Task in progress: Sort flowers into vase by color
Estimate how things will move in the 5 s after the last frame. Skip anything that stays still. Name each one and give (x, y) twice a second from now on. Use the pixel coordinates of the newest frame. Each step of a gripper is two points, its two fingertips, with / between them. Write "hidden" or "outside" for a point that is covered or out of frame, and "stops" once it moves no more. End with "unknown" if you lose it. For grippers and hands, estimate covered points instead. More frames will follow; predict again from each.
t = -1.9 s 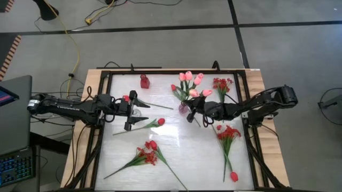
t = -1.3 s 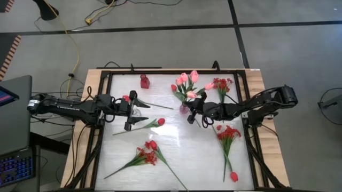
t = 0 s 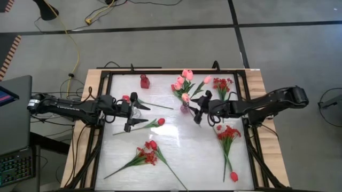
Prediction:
red tulip: (226, 158) (226, 158) (226, 158) (226, 158) (226, 158) (226, 158) (225, 158) (220, 159) (205, 155) (198, 151) (195, 148)
robot's left gripper: (150, 110)/(149, 120) (149, 114)/(148, 123) (147, 120)/(146, 129) (148, 129)/(146, 139) (152, 134)/(150, 144) (152, 135)/(150, 144) (152, 135)/(150, 144) (152, 136)/(149, 146) (153, 151)/(150, 161) (182, 148)/(179, 154) (188, 138)/(185, 143)
robot's right gripper: (187, 107)/(190, 101) (194, 123)/(196, 116) (199, 139)/(201, 133) (210, 159)/(216, 155) (218, 153)/(224, 149) (219, 153)/(224, 149) (223, 151)/(223, 151) (216, 154)/(216, 153) (199, 154)/(200, 154) (193, 147)/(193, 147) (191, 148)/(191, 148)

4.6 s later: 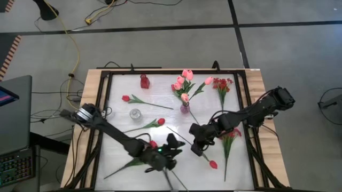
red tulip: (197, 151) (194, 148) (194, 148) (195, 147) (193, 147) (185, 152) (173, 162) (168, 163) (172, 156) (175, 152) (176, 149)
robot's left gripper: (185, 144)/(182, 150) (188, 137)/(185, 142) (186, 136)/(185, 138) (186, 138)/(186, 138) (185, 138)/(185, 138) (180, 142)/(180, 142) (162, 148)/(162, 148) (156, 151)/(156, 151) (159, 147)/(159, 147) (160, 143)/(160, 143) (160, 142)/(160, 142)
robot's right gripper: (193, 147)/(193, 147) (190, 147)/(191, 147) (190, 145)/(190, 145) (190, 146)/(190, 145) (190, 148)/(191, 145) (192, 150)/(193, 144) (184, 150)/(183, 142) (174, 157)/(170, 148) (163, 151)/(162, 141) (163, 151)/(162, 141) (163, 147)/(162, 145)

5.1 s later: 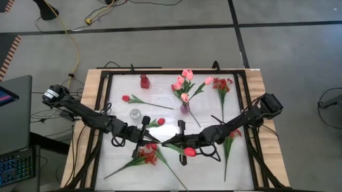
red tulip: (176, 148) (171, 143) (167, 140) (164, 137) (165, 137) (156, 129) (141, 109) (133, 97) (129, 95) (124, 93) (122, 93)
robot's left gripper: (160, 142)/(160, 142) (162, 136)/(160, 145) (162, 133)/(160, 144) (161, 135)/(160, 143) (161, 137)/(161, 138) (160, 136)/(160, 136) (143, 111)/(143, 111) (135, 99)/(135, 99) (128, 93)/(128, 93) (129, 97)/(129, 97) (129, 98)/(129, 98)
robot's right gripper: (163, 146)/(162, 145) (161, 142)/(161, 142) (158, 139)/(158, 138) (158, 138)/(158, 137) (158, 139)/(158, 136) (173, 138)/(173, 127) (185, 145)/(186, 135) (184, 146)/(187, 135) (186, 149)/(188, 138) (183, 142)/(186, 131) (179, 131)/(182, 121)

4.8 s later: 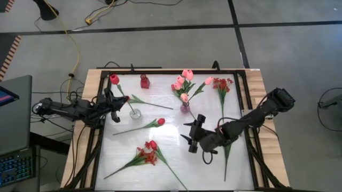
red tulip: (122, 92) (123, 94) (124, 95) (126, 96) (131, 98) (134, 100) (135, 101) (138, 104) (142, 107) stops
robot's left gripper: (129, 98)/(129, 98) (130, 99)/(130, 99) (130, 99)/(130, 99) (130, 100)/(130, 100) (135, 104)/(135, 104) (136, 105)/(136, 105) (137, 108)/(137, 108) (136, 106)/(137, 110) (135, 108)/(135, 113) (130, 113)/(130, 118) (131, 122)/(130, 127)

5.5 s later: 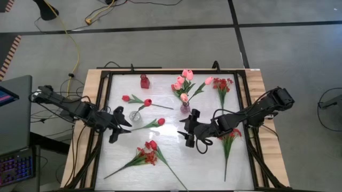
red tulip: (146, 126) (146, 126) (146, 126) (146, 126) (146, 126) (146, 126) (146, 126) (146, 127) (151, 132) (152, 131) (145, 124)
robot's left gripper: (131, 127)/(131, 132) (127, 131)/(126, 136) (129, 130)/(129, 134) (132, 129)/(132, 134) (133, 128)/(133, 132) (133, 129)/(133, 133) (132, 129)/(133, 133) (132, 131)/(132, 131) (137, 134)/(137, 134) (138, 133)/(138, 133) (133, 131)/(133, 131)

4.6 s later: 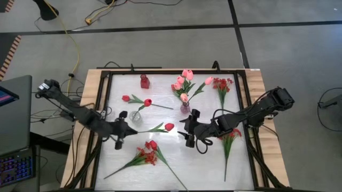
red tulip: (152, 130) (143, 123) (147, 135) (163, 140) (168, 140) (167, 138) (165, 133) (165, 132) (165, 132) (162, 130) (159, 127)
robot's left gripper: (137, 133)/(137, 133) (134, 130)/(134, 130) (140, 140)/(140, 140) (153, 141)/(153, 141) (159, 142)/(159, 142) (159, 142)/(159, 142) (163, 135)/(162, 140) (163, 135)/(162, 141) (162, 135)/(161, 140) (162, 137)/(162, 137) (162, 136)/(162, 136)
robot's right gripper: (178, 132)/(180, 122) (172, 132)/(175, 122) (158, 144)/(158, 132) (155, 147)/(155, 135) (156, 146)/(155, 137) (155, 142)/(155, 141) (155, 137)/(155, 136) (156, 137)/(156, 137) (155, 137)/(155, 136) (156, 137)/(156, 136) (157, 140)/(156, 133)

